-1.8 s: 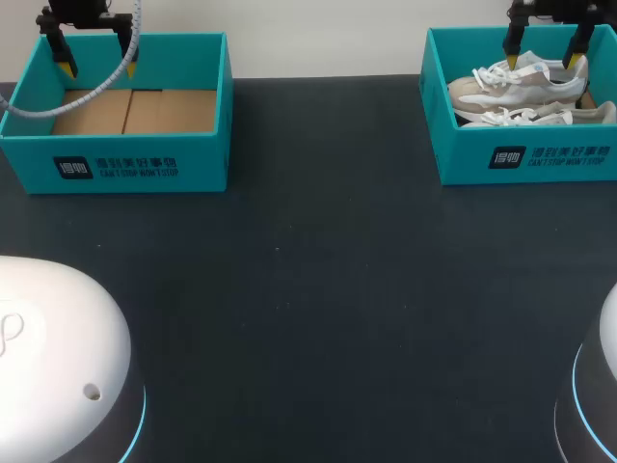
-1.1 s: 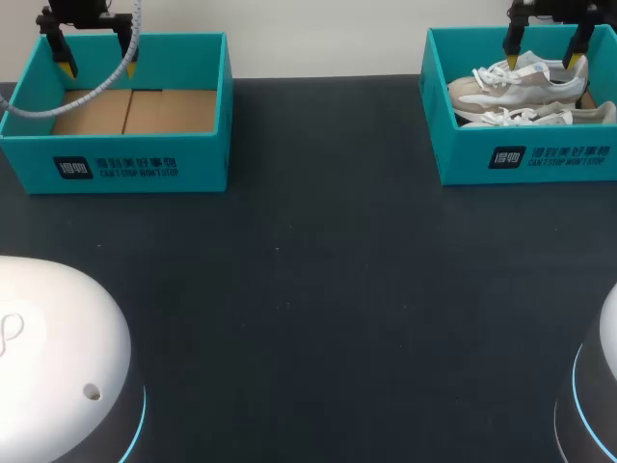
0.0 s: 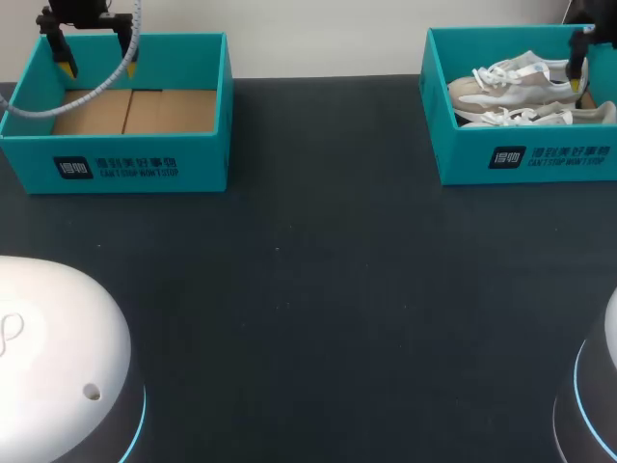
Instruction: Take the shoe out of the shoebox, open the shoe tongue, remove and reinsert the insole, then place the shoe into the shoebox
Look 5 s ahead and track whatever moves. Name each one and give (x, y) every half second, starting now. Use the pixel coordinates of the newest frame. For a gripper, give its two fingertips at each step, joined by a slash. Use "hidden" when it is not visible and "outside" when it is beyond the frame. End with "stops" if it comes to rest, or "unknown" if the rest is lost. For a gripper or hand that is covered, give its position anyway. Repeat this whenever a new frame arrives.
white and beige sneaker: (536, 127) (536, 127) (536, 127) (537, 126) (541, 117) (548, 90) (545, 58) (538, 58) (496, 85) (437, 150) (381, 206)
robot's right gripper: (575, 97)/outside (588, 117)/outside (593, 127)/(615, 126) (597, 136)/(614, 135) (610, 130)/(615, 129) outside outside outside (587, 82)/(593, 81) (531, 147)/(537, 146) (481, 205)/(487, 204)

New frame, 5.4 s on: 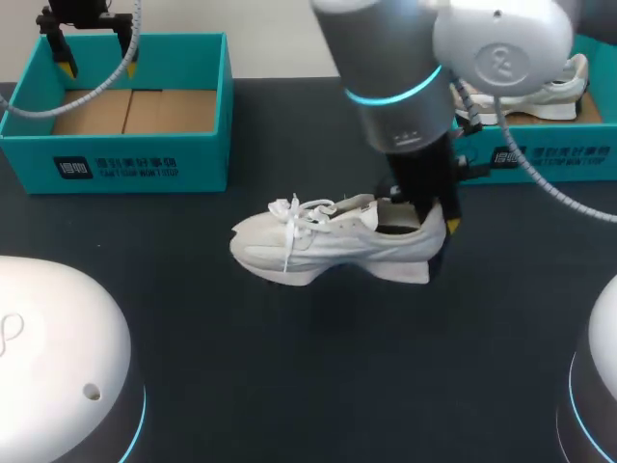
white and beige sneaker: (339, 242) (329, 253) (319, 275) (309, 299) (307, 306) stops
blue and black insole: (339, 247) (329, 257) (319, 279) (309, 301) (307, 308) stops
robot's right gripper: (441, 235)/(447, 234) (429, 243)/(435, 242) (412, 266)/(418, 266) (401, 293)/(406, 292) (396, 299)/(402, 298) (369, 292)/(413, 281) (365, 288)/(412, 260) (383, 304)/(409, 262) (389, 301)/(398, 257) (422, 303)/(419, 256) (455, 313)/(445, 265)

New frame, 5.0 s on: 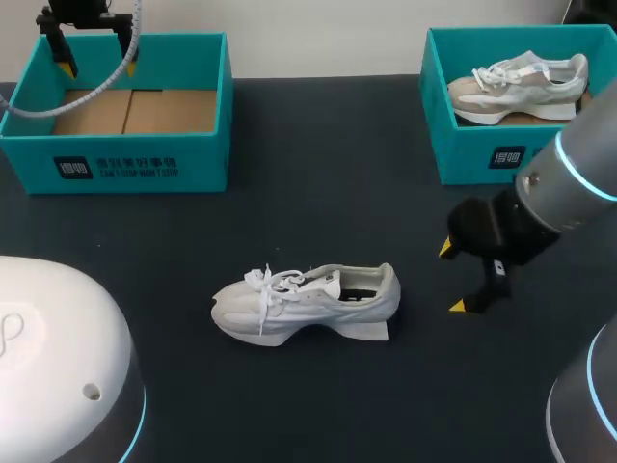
robot's right gripper: (455, 313)/(445, 265) (466, 327)/(456, 279) (470, 331)/(462, 285) (469, 329)/(462, 283) (469, 327)/(463, 281) (433, 326)/(431, 280) (405, 327)/(404, 282) (386, 330)/(385, 285) (370, 334)/(368, 289) (361, 333)/(359, 292) (361, 333)/(358, 292)

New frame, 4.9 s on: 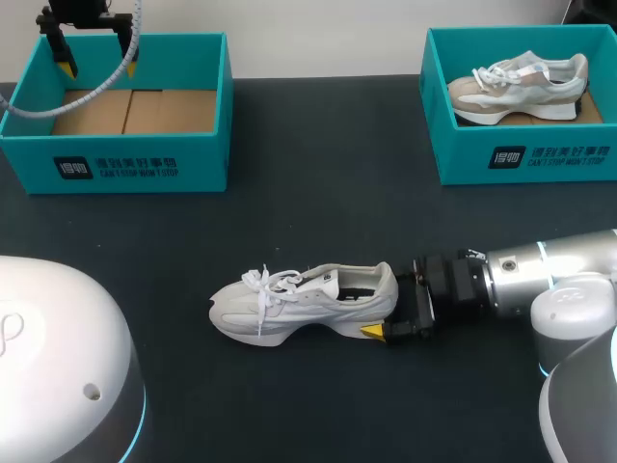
robot's left gripper: (80, 80)/(130, 80) (89, 82)/(141, 78) (110, 127)/(165, 119) (158, 191)/(217, 185) (208, 236)/(269, 232) (248, 252)/(306, 252) (284, 267)/(340, 268) (299, 282)/(351, 285) (286, 288)/(336, 294) (280, 282)/(316, 286) (290, 284)/(292, 284)

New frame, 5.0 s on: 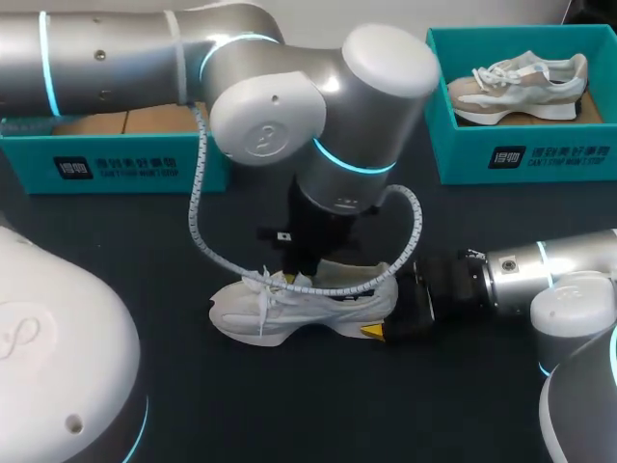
robot's left gripper: (290, 284)/(292, 284) (243, 292)/(246, 292) (219, 313)/(233, 313) (211, 290)/(264, 291) (224, 233)/(280, 253) (239, 223)/(280, 261) (297, 232)/(309, 263) (336, 271)/(336, 271) (342, 298)/(342, 299) (333, 314)/(333, 314) (335, 307)/(332, 325)

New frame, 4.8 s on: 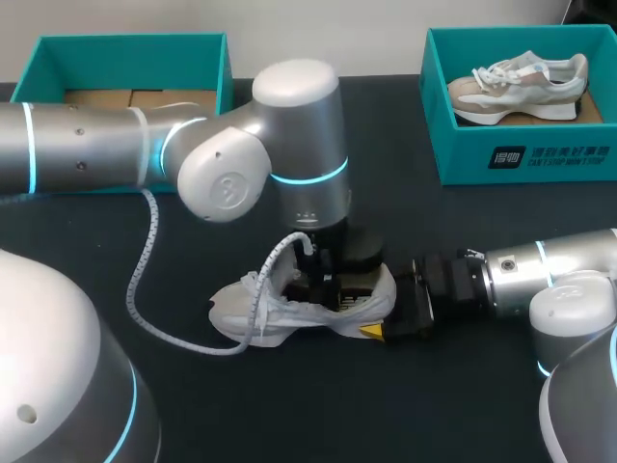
blue and black insole: (304, 308) (304, 308) (304, 308) (304, 299) (304, 288) (320, 280) (322, 281) (323, 283) (332, 253) (341, 224) (350, 195)
robot's left gripper: (333, 313)/(331, 324) (334, 312)/(333, 323) (330, 311)/(330, 312) (321, 294)/(320, 295) (312, 278)/(312, 280) (338, 270)/(338, 271) (347, 265)/(347, 286) (352, 268)/(352, 296) (363, 270)/(364, 290) (375, 260)/(375, 264) (391, 186)/(391, 189)

